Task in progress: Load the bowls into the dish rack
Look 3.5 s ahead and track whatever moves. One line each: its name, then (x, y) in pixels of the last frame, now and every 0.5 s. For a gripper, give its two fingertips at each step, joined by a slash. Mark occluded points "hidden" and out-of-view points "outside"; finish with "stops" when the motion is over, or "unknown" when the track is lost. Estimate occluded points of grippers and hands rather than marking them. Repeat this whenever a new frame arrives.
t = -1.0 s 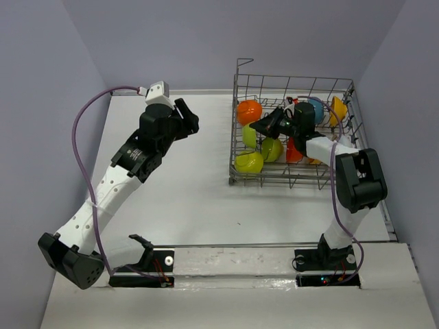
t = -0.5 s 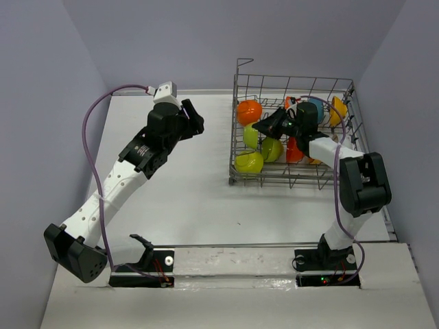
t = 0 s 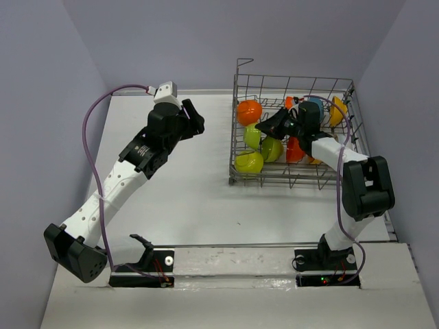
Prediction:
robot's left gripper: (188, 122)/(203, 119) (188, 123)/(204, 119) (189, 123)/(204, 119) (188, 123)/(204, 119) (189, 123)/(204, 119) (189, 123)/(204, 120) (181, 110)/(206, 105) (158, 98)/(184, 92)
robot's right gripper: (257, 126)/(258, 127) (260, 127)/(261, 128) (263, 126)/(264, 128) (264, 124)/(266, 126) (264, 127)/(266, 130) (264, 120)/(269, 124) (280, 85)/(297, 93) (336, 87)/(359, 93)

